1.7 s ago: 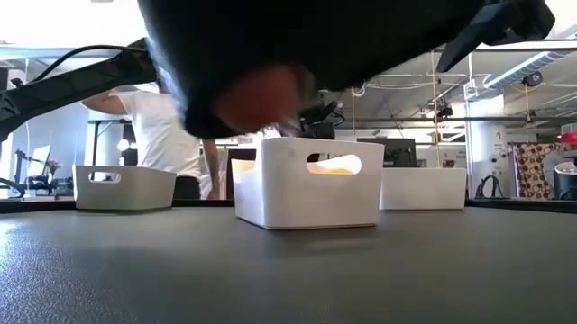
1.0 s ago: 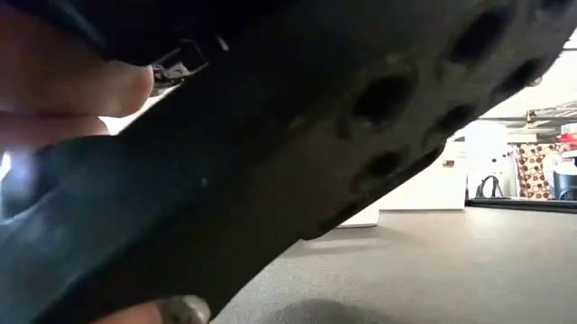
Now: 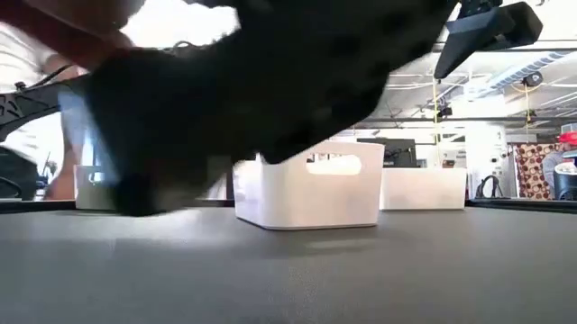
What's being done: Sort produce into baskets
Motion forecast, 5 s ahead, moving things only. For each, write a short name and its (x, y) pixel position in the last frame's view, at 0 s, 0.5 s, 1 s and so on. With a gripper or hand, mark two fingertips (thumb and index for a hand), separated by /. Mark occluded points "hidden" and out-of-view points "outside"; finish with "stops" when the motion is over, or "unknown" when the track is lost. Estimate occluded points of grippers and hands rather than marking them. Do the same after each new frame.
left gripper: (302, 178)/(316, 176) (302, 178)/(316, 176) (302, 178)/(316, 176) (302, 178)/(316, 176) (302, 178)/(316, 176) (302, 178)/(316, 176) (302, 178)/(316, 176) (302, 178)/(316, 176) (302, 178)/(316, 176) (302, 178)/(316, 176) (288, 136)/(298, 126)
right gripper: (436, 78)/(412, 53) (430, 80)/(408, 54) (423, 81)/(405, 54) (418, 81)/(401, 56) (414, 81)/(397, 58) (410, 72)/(395, 54) (401, 67)/(388, 50) (392, 65)/(380, 47) (383, 63)/(371, 45) (374, 59)/(363, 43) (359, 99)/(352, 95)
human hand: (167, 184)/(243, 135) (206, 203)/(268, 135) (245, 221)/(293, 135) (246, 195)/(289, 107) (239, 157)/(279, 72) (236, 135)/(288, 90) (153, 319)/(279, 171) (214, 286)/(286, 160) (275, 252)/(293, 148) (200, 288)/(248, 171) outside

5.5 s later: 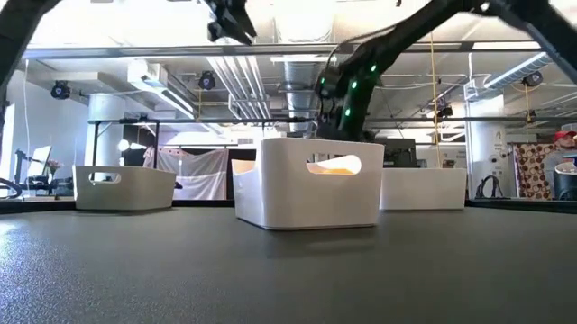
left gripper: (250, 45)/(256, 35) (232, 14)/(236, 4) (231, 44)/(236, 33) (239, 93)/(246, 82) (238, 169)/(249, 162) (256, 181)/(265, 176) (262, 180)/(270, 176) (257, 167)/(265, 163) (210, 132)/(219, 129) (139, 157)/(149, 157) (141, 172)/(156, 171)
right gripper: (352, 173)/(343, 169) (340, 182)/(331, 180) (327, 169)/(318, 167) (328, 115)/(322, 111) (348, 28)/(343, 23) (351, 24)/(346, 19) (355, 36)/(350, 31) (367, 34)/(362, 30) (371, 54)/(366, 51) (381, 95)/(376, 92) outside

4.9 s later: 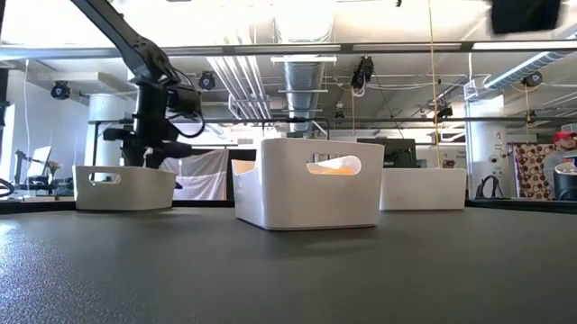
purple eggplant: hidden hidden hidden hidden hidden (307, 242) (307, 242) (307, 241) (313, 245) (340, 253) (327, 231)
white plastic basket: (307, 184) (307, 184) (307, 184) (307, 184) (305, 184) (301, 184) (296, 184) (290, 184) stops
left gripper: (134, 182)/(150, 182) (167, 133)/(180, 130) (180, 92)/(190, 81) (157, 85)/(166, 59) (122, 105)/(141, 67) (95, 101)/(124, 63) (156, 136)/(188, 119) (217, 172)/(253, 176) (262, 252)/(307, 225) (294, 285)/(330, 250) (277, 251)/(300, 225)
right gripper: outside outside (551, 121)/(532, 22) (504, 123)/(505, 46) (446, 159)/(432, 82) (323, 232)/(311, 216) (392, 140)/(375, 122) (462, 49)/(438, 29) (487, 49)/(455, 29) (505, 45)/(467, 27) (506, 39)/(469, 26)

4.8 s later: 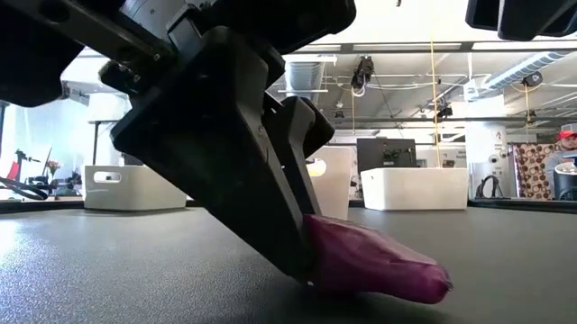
purple eggplant: (365, 259) (283, 198) (223, 78) (169, 102) (144, 140) hidden hidden hidden hidden hidden hidden
left gripper: (307, 282)/(329, 252) (243, 215)/(266, 194) (204, 86)/(215, 74) (156, 107)/(163, 99) (135, 141)/(143, 137) (131, 172)/(140, 170) (140, 161)/(151, 156) (152, 136)/(164, 127) (164, 112)/(178, 97) (178, 90)/(184, 67) (191, 62)/(188, 31)
right gripper: (511, 40)/(471, 25) (499, 39)/(468, 28) (390, 75)/(377, 51) (288, 62)/(276, 45) (253, 50)/(243, 38) (272, 78)/(267, 73) (278, 84)/(274, 80) (276, 78)/(270, 71) (273, 72)/(266, 63) (262, 38)/(258, 31) (253, 8)/(251, 3)

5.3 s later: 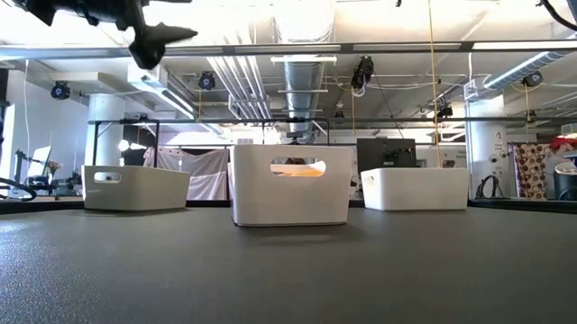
left gripper: (198, 33)/(192, 0) (160, 0)/(151, 0) outside (123, 0)/(105, 0) (130, 0)/(109, 0) (134, 0)/(112, 0) (135, 5)/(99, 0) (124, 0)/(90, 0) (142, 68)/(114, 44) (146, 76)/(122, 54) (150, 85)/(130, 65)
right gripper: outside outside outside outside outside outside (482, 0)/(491, 0) (484, 0)/(493, 0) (476, 3)/(487, 0) (472, 27)/(483, 22) (468, 51)/(478, 43)

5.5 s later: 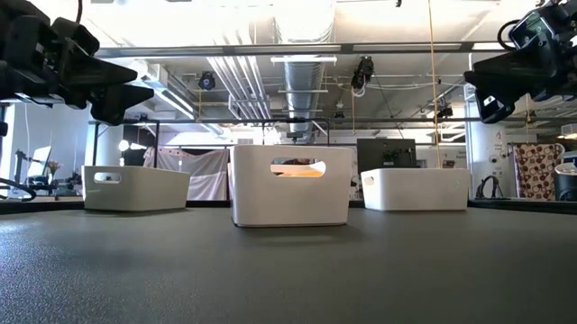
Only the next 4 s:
left gripper: (154, 93)/(138, 75) (152, 95)/(139, 65) (152, 94)/(139, 63) (153, 95)/(140, 64) (154, 98)/(141, 68) stops
right gripper: (463, 76)/(474, 65) (463, 75)/(474, 64) (463, 75)/(474, 64) (541, 50)/(550, 38) (540, 39)/(551, 27) (537, 51)/(547, 36) (519, 47)/(529, 31) (486, 19)/(500, 10) (471, 39)/(481, 30)

